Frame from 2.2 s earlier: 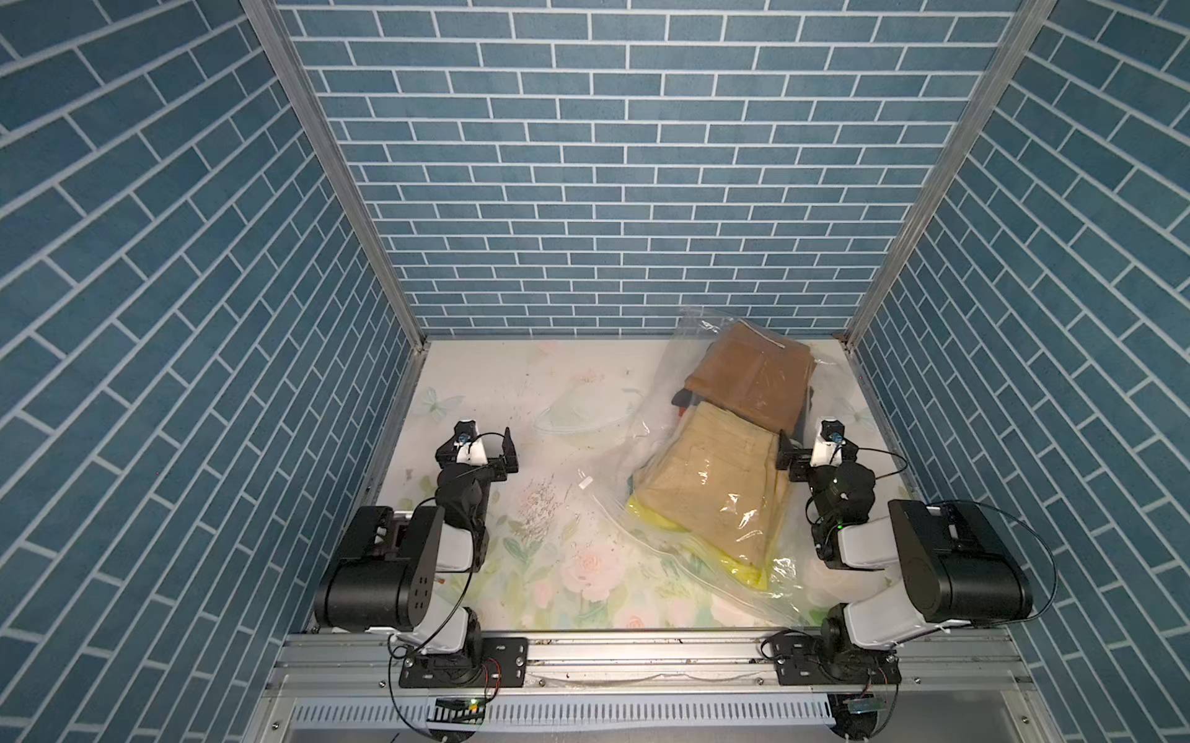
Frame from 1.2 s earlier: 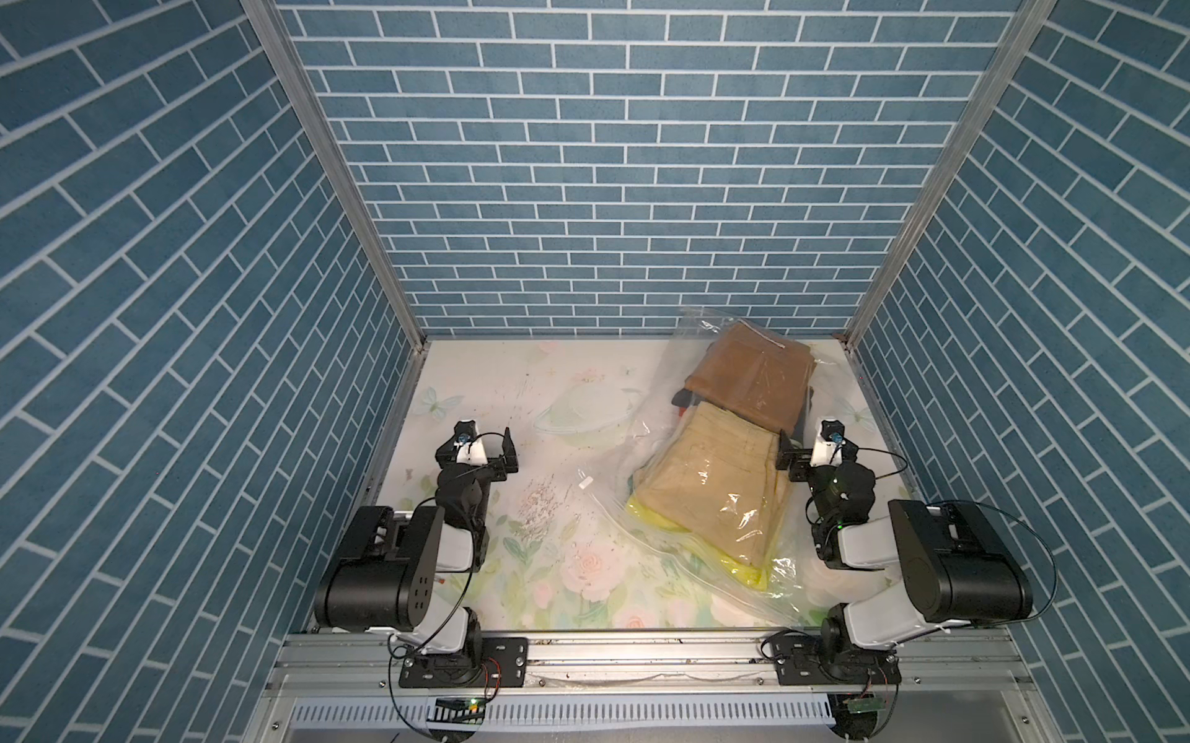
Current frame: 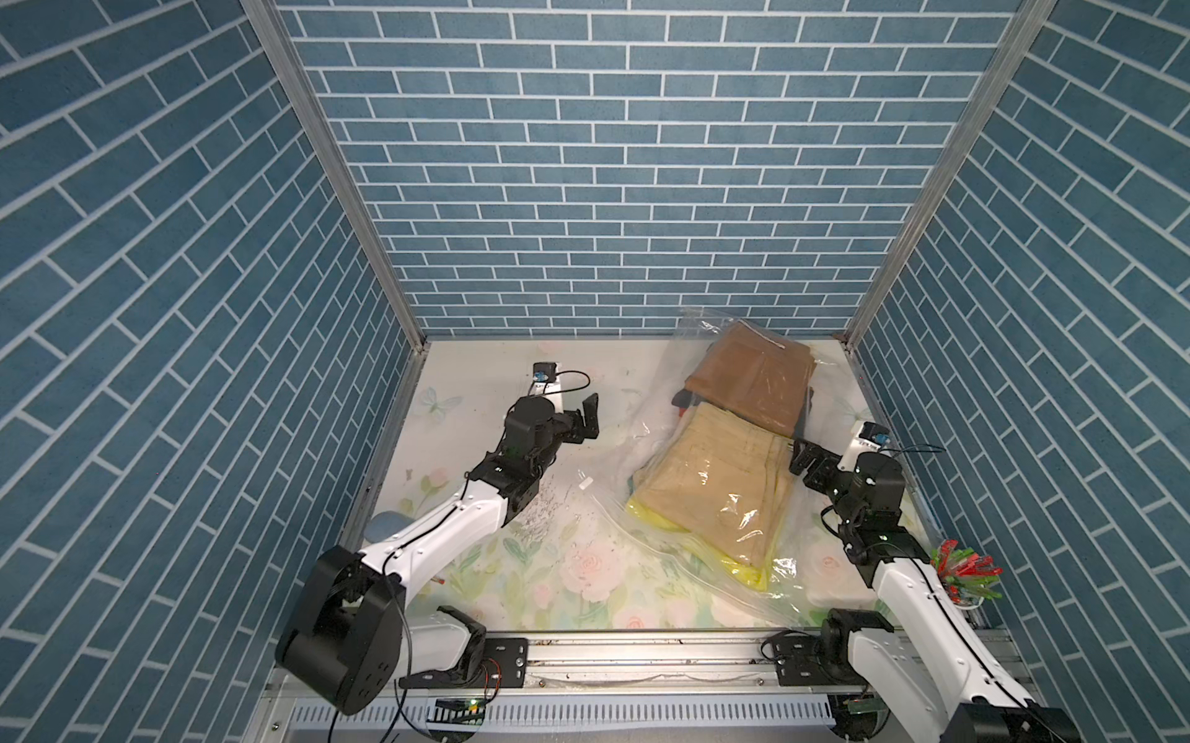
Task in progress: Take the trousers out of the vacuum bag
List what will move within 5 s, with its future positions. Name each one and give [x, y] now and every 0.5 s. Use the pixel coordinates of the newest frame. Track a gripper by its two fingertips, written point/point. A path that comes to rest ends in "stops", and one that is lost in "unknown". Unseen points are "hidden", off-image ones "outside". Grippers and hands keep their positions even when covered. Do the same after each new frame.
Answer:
clear vacuum bag: [720, 461] [720, 461] [721, 457] [718, 447] [710, 434] [704, 428] stops
tan folded trousers: [716, 483] [716, 483] [717, 482] [708, 472] [690, 457] [681, 449] stops
yellow folded garment: [712, 498] [712, 498] [713, 496] [704, 484] [687, 468] [679, 461] stops
robot's left gripper: [550, 393]/[596, 397] [614, 426]/[654, 430] [640, 434]/[679, 436] [648, 418]/[684, 417] [642, 387]/[676, 382] [621, 365]/[658, 359] [582, 416]/[621, 413] [553, 455]/[592, 450] [544, 475]/[582, 470] [545, 486]/[581, 482] [549, 489]/[583, 484]
robot's right gripper: [796, 440]/[837, 458] [772, 480]/[805, 501] [756, 477]/[786, 497] [736, 467]/[766, 487] [715, 445]/[742, 466] [717, 448]/[753, 461] [702, 465]/[748, 463] [659, 484]/[702, 464] [632, 515]/[667, 487] [633, 502]/[667, 480] [641, 492]/[658, 479]

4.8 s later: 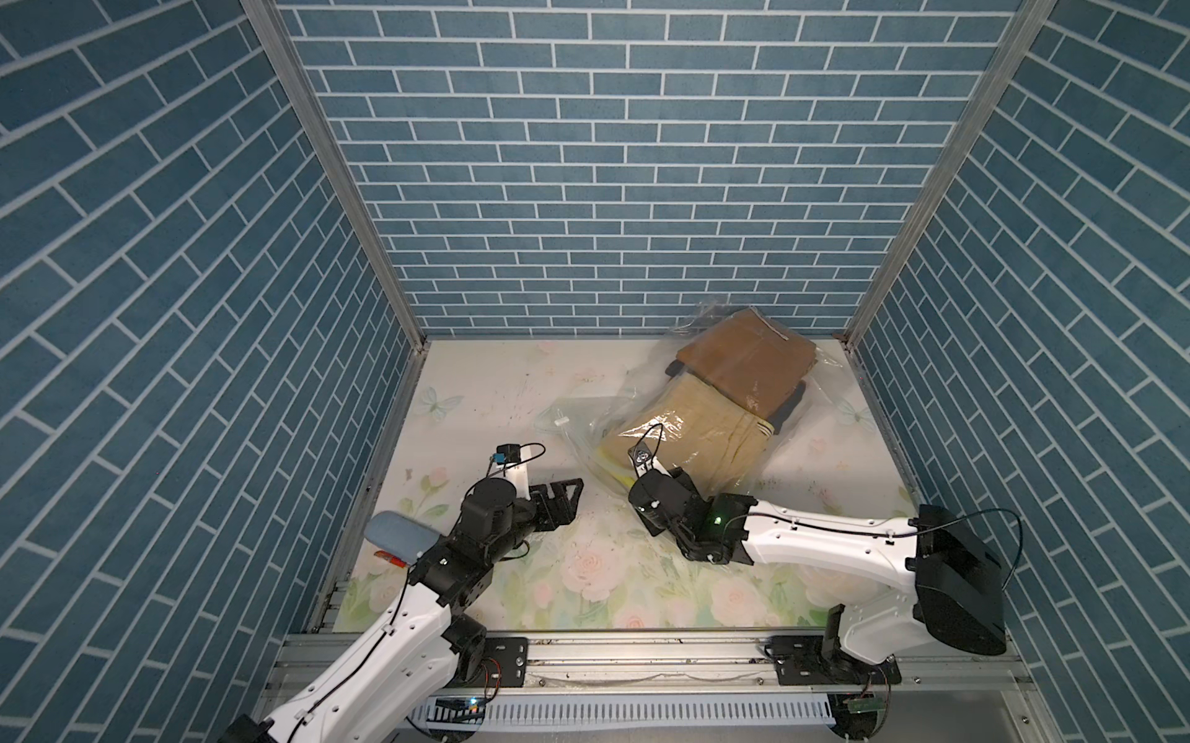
robot's left gripper: [548, 488]/[582, 484] [552, 492]/[584, 487] [567, 496]/[589, 492] [598, 506]/[616, 500] [619, 472]/[640, 462] [618, 473]/[640, 462] [625, 469]/[646, 459] [622, 465]/[650, 451] [624, 462]/[651, 449] [617, 461]/[645, 449] [613, 460]/[640, 449]
robot's right gripper: [637, 493]/[663, 477] [647, 487]/[653, 483] [651, 473]/[652, 472] [653, 450]/[654, 450] [659, 448]/[660, 447] stops

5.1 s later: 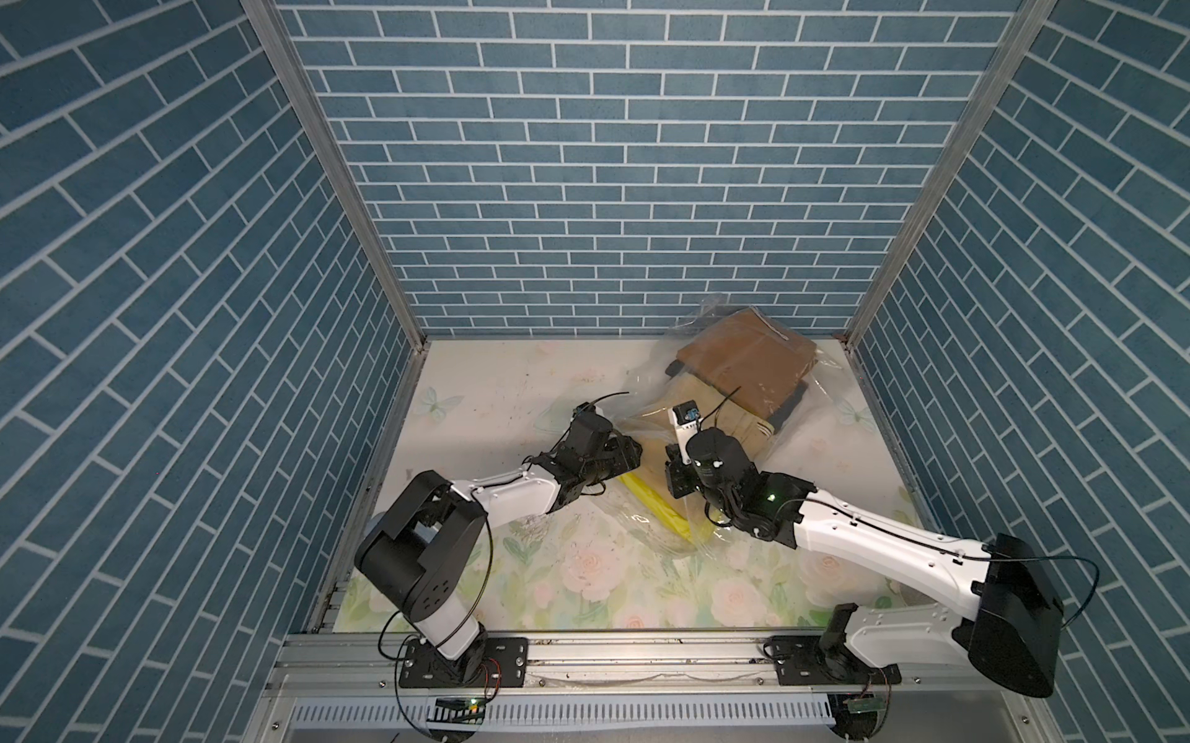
tan folded trousers: [686, 444] [687, 445] [686, 453] [673, 467] stops
robot's left gripper: [615, 459]/[640, 448] [625, 450]/[643, 441] [633, 446]/[634, 445] [611, 475]/[613, 474] [601, 499]/[624, 482] [613, 486]/[628, 472] [614, 476]/[628, 463] [620, 479]/[629, 470] [624, 470]/[630, 464] [631, 466]/[641, 457] [637, 460]/[640, 458]

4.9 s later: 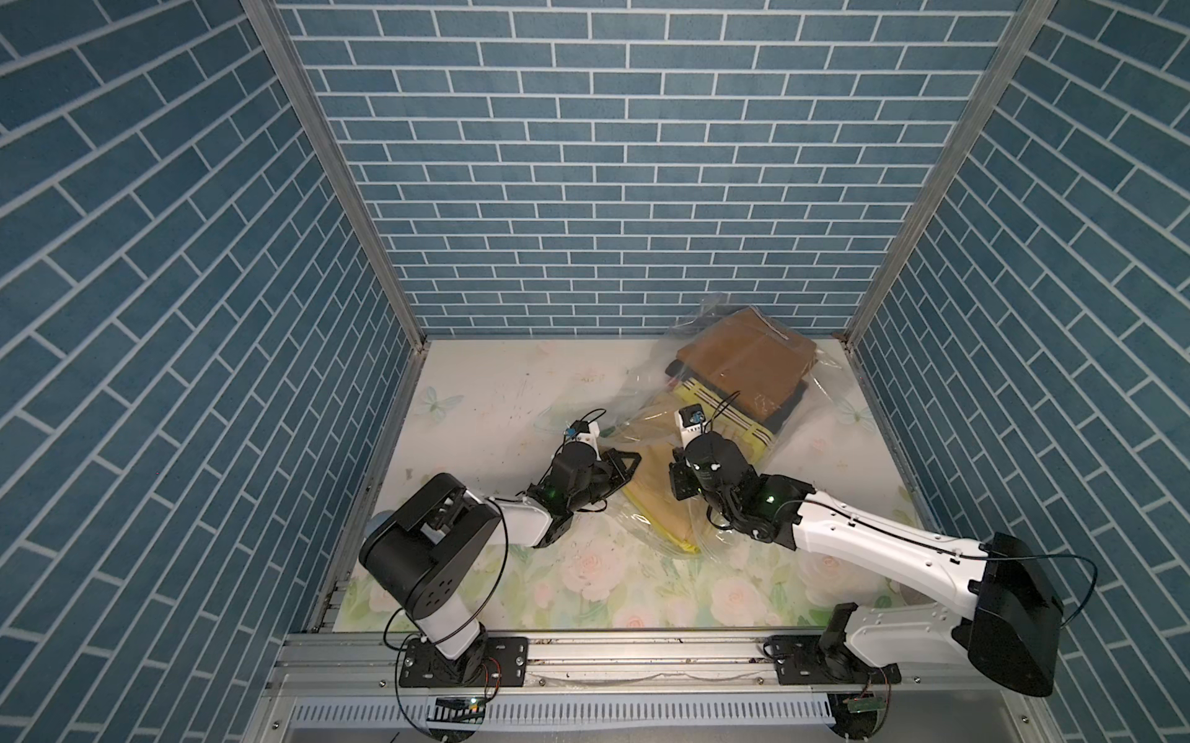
tan folded trousers: [669, 472] [662, 483] [640, 500] [617, 479] [613, 464] [612, 464] [612, 464] [612, 463] [605, 457] [571, 440] [532, 377]
robot's left gripper: [637, 460]/[640, 458] [629, 467]/[632, 465] [609, 470]/[613, 468] [603, 438]/[607, 436] [605, 425]/[610, 423] [605, 424]/[610, 423] [605, 424]/[609, 422] [605, 424]/[609, 422] [600, 426]/[605, 424] [560, 413]/[565, 411] [530, 358]/[536, 356]
robot's right gripper: [675, 452]/[676, 452] [677, 451]/[678, 451] [676, 452]/[677, 452] [677, 471]/[678, 471] [659, 496]/[678, 484] [631, 518]/[664, 485] [611, 518]/[655, 489] [615, 510]/[655, 492] [625, 505]/[631, 501] [594, 491]/[600, 485] [558, 427]/[564, 422]

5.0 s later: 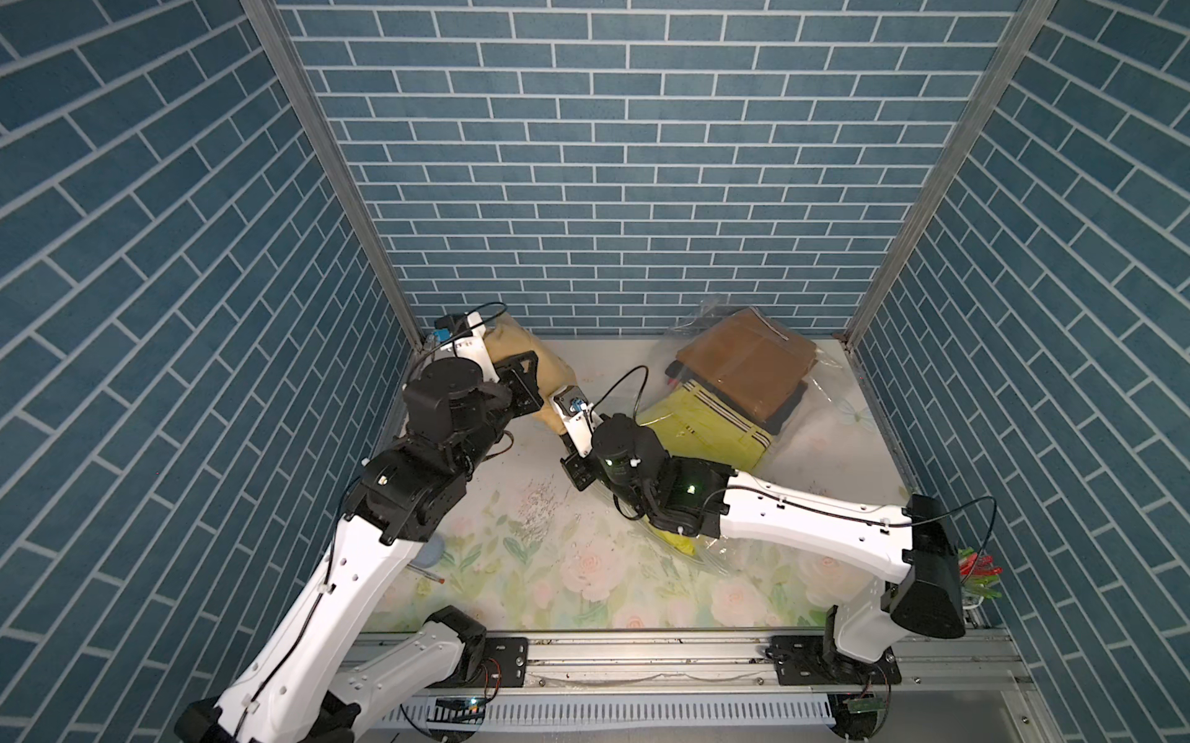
tan folded trousers: [532, 377] [509, 368] [510, 364] [517, 403] [515, 423] [513, 453] [512, 473] [512, 493] [512, 504] [515, 500] [518, 496]
robot's left gripper: [530, 358]/[536, 356] [495, 336]/[499, 333] [491, 322]/[495, 319] [497, 386]/[500, 383] [497, 401]/[500, 398] [494, 452]/[498, 449] [483, 501]/[502, 479] [451, 489]/[481, 454] [458, 489]/[485, 459] [483, 506]/[507, 484] [486, 507]/[512, 486]
robot's right gripper: [558, 427]/[564, 422] [546, 381]/[552, 377] [542, 345]/[547, 341] [544, 397]/[548, 393] [546, 423]/[550, 419] [544, 471]/[548, 466] [549, 496]/[553, 491] [551, 522]/[560, 509] [555, 554]/[574, 522] [546, 535]/[572, 511] [547, 552]/[575, 527]

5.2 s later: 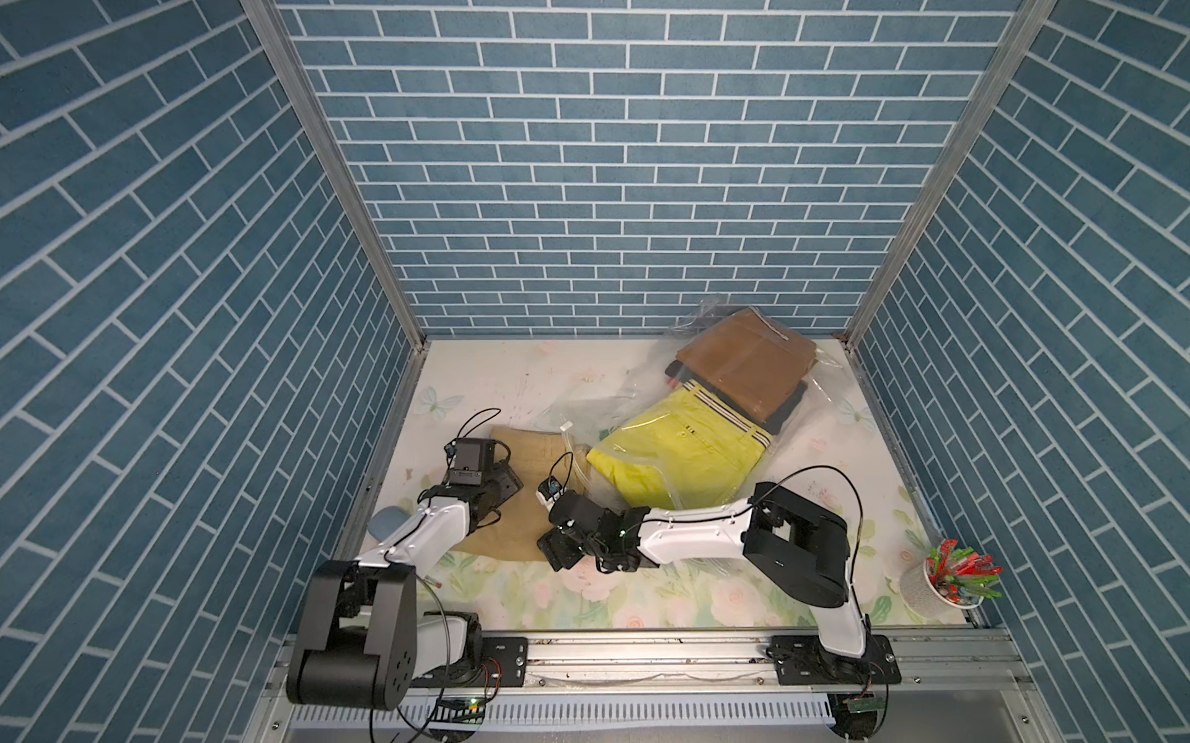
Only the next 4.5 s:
clear vacuum bag: [703, 429] [703, 429] [703, 429] [703, 429] [703, 429] [708, 429] [730, 429] [750, 433] stops
tan folded trousers: [519, 494] [519, 464] [519, 455] stops
yellow folded garment: [682, 463] [682, 463] [682, 463] [682, 463] [682, 463] [687, 465] [710, 467] [733, 472] stops
brown folded garment: [747, 362] [747, 362] [747, 362] [747, 362] [747, 362] [747, 362] [767, 362] [787, 365] stops
robot's left gripper: [488, 498]/[514, 478] [492, 468]/[517, 449] [492, 455]/[525, 430] [526, 409]/[564, 391] [595, 419]/[633, 411] [619, 436]/[657, 428] [653, 429]/[690, 422] [675, 440]/[712, 433] [632, 422]/[672, 415] [601, 461]/[641, 461]
robot's right gripper: [539, 545]/[568, 521] [543, 507]/[572, 488] [551, 498]/[579, 479] [570, 509]/[598, 480] [637, 435]/[672, 421] [690, 409]/[722, 411] [728, 415]/[759, 425] [747, 419]/[779, 429] [690, 443]/[725, 435] [696, 509]/[731, 496]

